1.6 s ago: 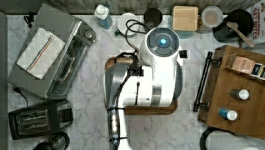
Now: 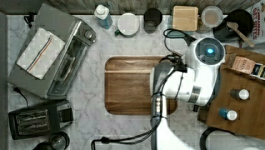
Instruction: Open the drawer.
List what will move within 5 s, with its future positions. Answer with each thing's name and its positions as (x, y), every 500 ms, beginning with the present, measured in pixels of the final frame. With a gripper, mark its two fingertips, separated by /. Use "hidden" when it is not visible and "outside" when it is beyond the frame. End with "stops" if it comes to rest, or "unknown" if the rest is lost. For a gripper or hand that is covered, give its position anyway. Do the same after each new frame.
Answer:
wooden drawer with black handle: (229, 89) (229, 89) (229, 89) (229, 89) (229, 89) (229, 89) (229, 89) (229, 89) (229, 89) (222, 87) (210, 84)
gripper: (194, 71)/(176, 62) (209, 77)/(192, 69) (211, 70)/(193, 64) (211, 68)/(192, 63) (211, 73)/(193, 67) (213, 77)/(197, 69) (209, 80)/(194, 72) (206, 81)/(190, 74) (205, 82)/(190, 75) (200, 80)/(185, 72) (181, 74)/(166, 66)

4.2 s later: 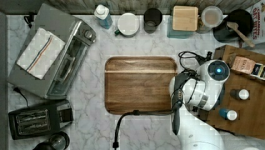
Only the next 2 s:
wooden drawer with black handle: (229, 89) (217, 86) (204, 82) (198, 81) (197, 80)
gripper: (205, 81)/(189, 74) (193, 78)/(179, 69) (173, 72)/(158, 65) (166, 71)/(151, 64) (166, 71)/(151, 64)

